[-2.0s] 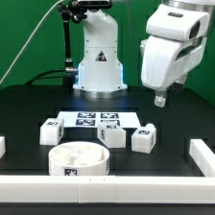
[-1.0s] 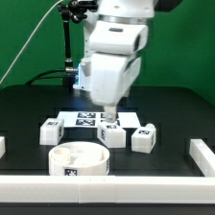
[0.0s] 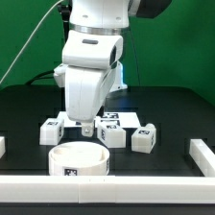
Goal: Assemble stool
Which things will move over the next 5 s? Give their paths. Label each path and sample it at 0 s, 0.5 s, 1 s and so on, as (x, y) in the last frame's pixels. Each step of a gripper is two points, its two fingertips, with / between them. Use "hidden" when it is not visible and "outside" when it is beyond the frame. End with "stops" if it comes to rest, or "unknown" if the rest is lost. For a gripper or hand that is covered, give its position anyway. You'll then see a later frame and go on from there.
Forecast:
round white stool seat: (79, 160) (79, 160) (80, 160) (80, 160) (82, 160) (85, 159) (85, 159) (109, 159) (127, 161) (142, 164) (168, 168)
gripper: (88, 133)/(96, 117) (86, 145)/(92, 127) (86, 151)/(92, 133) (88, 155)/(93, 137) (90, 155)/(94, 139) (91, 151)/(93, 142) (90, 151)/(93, 142) (114, 152)/(116, 142) (132, 154)/(134, 145) (142, 156)/(143, 146) (172, 161)/(171, 151)

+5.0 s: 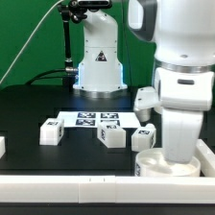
round white stool seat: (168, 168) (176, 169) stops
gripper: (172, 161)/(171, 151) (180, 162)/(179, 152) (179, 166)/(177, 146) (177, 142)/(177, 124) (141, 130)/(146, 113) (130, 132)/(141, 117) (113, 135)/(140, 125) (112, 133)/(148, 128) (115, 132)/(152, 133) (119, 131)/(155, 134) (117, 129)/(152, 132)

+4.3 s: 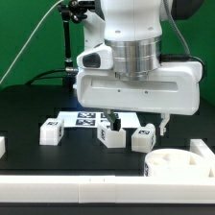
white stool leg: (144, 138) (144, 138) (144, 138) (144, 138) (143, 138) (143, 138) (143, 134) (143, 122) (147, 116) (153, 114) (159, 113)
gripper: (119, 131)/(155, 134) (118, 130)/(153, 133) (117, 132)/(152, 135) (119, 133)/(152, 136) (123, 136)/(157, 139) (126, 143)/(159, 146) (135, 143)/(153, 145) (136, 137)/(154, 138) (134, 120)/(154, 120) (138, 121)/(159, 119) (146, 120)/(168, 118)

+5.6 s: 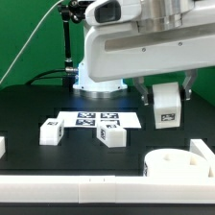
white stool leg: (167, 106) (175, 111) (180, 117) (187, 122) (193, 128) (194, 132) (193, 134) (194, 137) (197, 140) (200, 144) (200, 144)
gripper: (153, 104)/(177, 101) (160, 110)/(186, 107) (165, 107)/(191, 104) (178, 110)/(203, 107) (179, 109)/(204, 106) (180, 117)/(204, 114) (180, 119)/(204, 117) (184, 121)/(207, 118) (183, 125)/(207, 123) (187, 130)/(210, 128) (187, 130)/(210, 128)

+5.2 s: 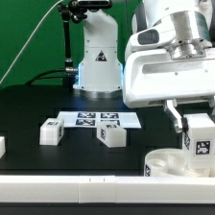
gripper: (187, 130)/(210, 128) (179, 131)/(213, 128) (174, 124)/outside (167, 110)/(213, 106) (165, 114)/(212, 109) (167, 115)/(212, 109) (183, 118)/outside (187, 118)/outside (177, 129)/outside (179, 132)/(213, 131) (186, 131)/(209, 131)

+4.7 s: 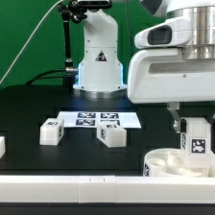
white stool leg: (196, 145) (198, 145) (199, 146) (200, 146) (201, 147) (203, 147) stops
gripper: (185, 131)/(208, 131) (186, 131)/(210, 131) (184, 131)/(206, 132) (190, 130)/(205, 133) (199, 129)/(206, 134) (208, 129)/(207, 136) (211, 122)/(209, 133) (208, 118)/outside (200, 117)/outside (195, 120)/outside (195, 121)/outside

